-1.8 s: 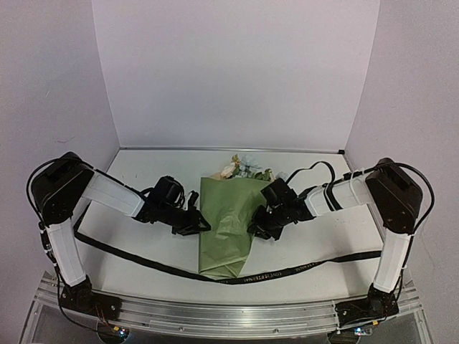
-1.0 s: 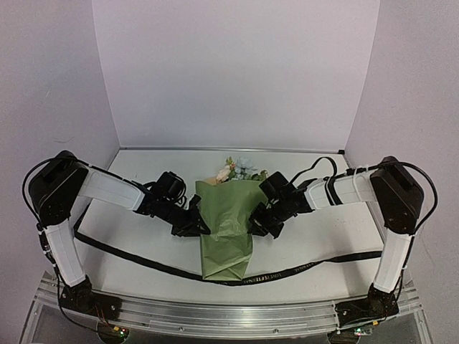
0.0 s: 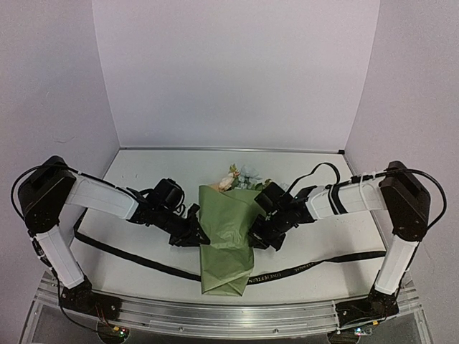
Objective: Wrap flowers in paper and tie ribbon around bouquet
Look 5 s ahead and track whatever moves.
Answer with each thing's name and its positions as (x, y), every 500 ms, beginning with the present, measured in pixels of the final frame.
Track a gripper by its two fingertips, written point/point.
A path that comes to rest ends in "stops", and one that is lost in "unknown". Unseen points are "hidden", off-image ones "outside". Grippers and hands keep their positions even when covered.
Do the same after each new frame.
black printed ribbon: (215, 281) (215, 281) (215, 282) (215, 282) (215, 282) (215, 282) (217, 281) (218, 279) (220, 267) (223, 255) (233, 250)
robot's left gripper: (207, 244)/(210, 242) (197, 241)/(208, 234) (143, 231)/(160, 218) (107, 250)/(121, 234) (106, 256)/(114, 247) (113, 246)/(113, 246) (117, 234)/(117, 234) (119, 232)/(119, 232) (122, 222)/(122, 222) (122, 209)/(122, 209) (145, 187)/(145, 187)
robot's right gripper: (251, 245)/(251, 245) (250, 242)/(262, 250) (275, 242)/(301, 252) (305, 249)/(330, 260) (324, 251)/(350, 260) (325, 257)/(351, 268) (325, 252)/(342, 265) (334, 257)/(337, 258) (330, 238)/(331, 238) (321, 219)/(321, 219) (319, 212)/(319, 212)

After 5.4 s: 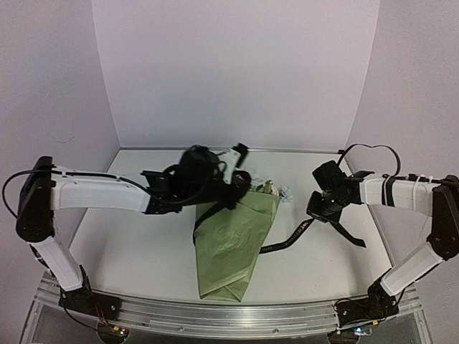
black printed ribbon: (255, 249) (267, 248) (271, 247) (272, 247) (273, 247) (273, 247) (273, 248) stops
robot's left gripper: (249, 188)/(249, 188) (265, 255)/(265, 256) (265, 250)/(267, 254) (253, 223)/(266, 236) (213, 205)/(229, 210) (210, 210)/(225, 215) (212, 214)/(227, 219) (213, 214)/(228, 218) (213, 215)/(228, 219) (214, 216)/(229, 220) (215, 218)/(229, 223)
robot's right gripper: (314, 215)/(314, 215) (308, 218)/(308, 218) (315, 215)/(315, 215) (303, 214)/(321, 221) (272, 206)/(290, 211) (271, 194)/(280, 200) (271, 195)/(286, 205) (273, 195)/(281, 202) (276, 201)/(279, 204) (281, 200)/(282, 202) (336, 221)/(336, 221)

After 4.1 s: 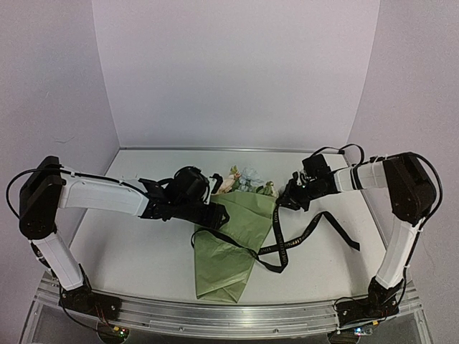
black printed ribbon: (273, 248) (274, 249) (275, 250) (276, 251) (276, 251) (276, 251) (276, 250) (276, 250) (268, 251) (263, 252) (263, 254)
robot's left gripper: (213, 215)/(228, 219) (214, 216)/(229, 220) (214, 219)/(227, 225) (211, 218)/(225, 224) (210, 218)/(224, 224) (209, 218)/(223, 224) (208, 218)/(222, 224) (208, 218)/(221, 224) (192, 215)/(207, 219) (179, 218)/(192, 219) (189, 225)/(202, 229)
robot's right gripper: (277, 202)/(279, 204) (284, 203)/(285, 204) (348, 233)/(348, 233) (352, 261)/(377, 259) (340, 249)/(357, 256) (343, 247)/(358, 255) (353, 241)/(353, 241) (352, 235)/(352, 235) (282, 201)/(282, 201) (208, 217)/(208, 217) (227, 246)/(227, 246)

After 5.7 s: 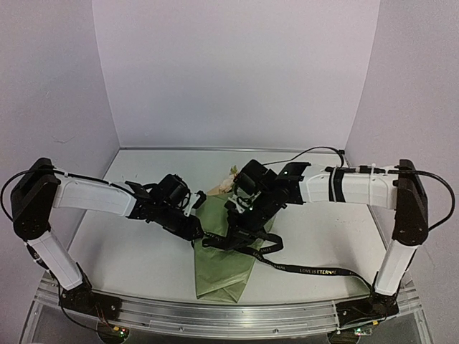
robot's left gripper: (196, 233)/(202, 235) (200, 233)/(200, 233) (201, 235)/(201, 235) (202, 244)/(202, 244) (202, 240)/(202, 240) (203, 241)/(203, 241) (201, 245)/(206, 247) (201, 241)/(210, 245) (199, 229)/(208, 233) (192, 232)/(201, 236) (198, 232)/(205, 236)
robot's right gripper: (225, 248)/(225, 248) (224, 249)/(224, 249) (227, 253)/(227, 253) (228, 248)/(228, 248) (218, 247)/(218, 247) (221, 240)/(221, 240) (221, 253)/(233, 251) (219, 242)/(235, 238) (228, 246)/(245, 240) (245, 248)/(262, 242) (258, 250)/(275, 244)

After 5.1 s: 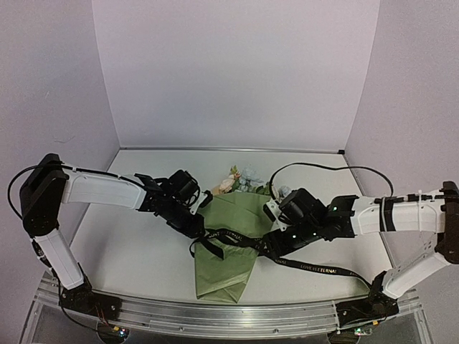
black printed ribbon: (258, 248) (256, 246) (252, 245) (248, 244) (244, 244) stops
robot's left gripper: (199, 232)/(204, 235) (195, 213)/(195, 213) (183, 202)/(183, 202) (144, 204)/(145, 204) (117, 214)/(117, 214) (132, 217)/(133, 217) (139, 222)/(146, 220) (162, 212)/(180, 217) (179, 221)/(188, 237) (189, 224)/(191, 239) (198, 227)/(198, 228)
robot's right gripper: (261, 250)/(278, 243) (271, 259)/(287, 249) (266, 265)/(278, 254) (275, 257)/(275, 257) (286, 252)/(286, 252) (299, 247)/(299, 247) (294, 248)/(295, 248) (286, 254)/(295, 249) (281, 251)/(294, 245) stops

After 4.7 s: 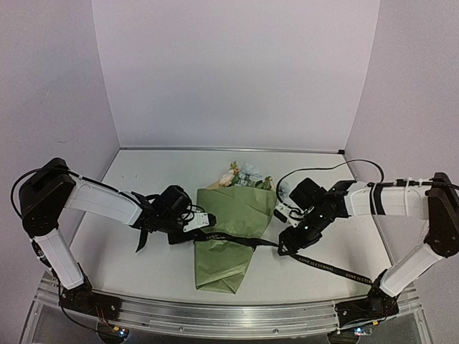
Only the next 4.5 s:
bouquet in green paper: (232, 224) (233, 224) (234, 224) (233, 224) (231, 223) (228, 217) (226, 211) (231, 209) (236, 207) (240, 205)
black printed ribbon: (245, 242) (245, 242) (246, 241) (245, 241) (243, 240) (242, 235) (243, 229) (245, 227) (246, 225) (247, 224)
robot's left gripper: (190, 225)/(192, 237) (202, 230)/(202, 230) (198, 223)/(198, 223) (192, 223)/(192, 223) (191, 222)/(191, 222) (187, 218)/(187, 218) (157, 212)/(157, 212) (148, 220)/(148, 220) (145, 214)/(145, 214) (147, 213)/(147, 213)
robot's right gripper: (279, 253)/(293, 246) (278, 252)/(293, 245) (276, 250)/(293, 241) (270, 249)/(286, 240) (266, 250)/(278, 245) (273, 245)/(274, 245) (293, 239)/(293, 239) (322, 240)/(323, 240) (335, 233)/(335, 233) (342, 234)/(342, 234)

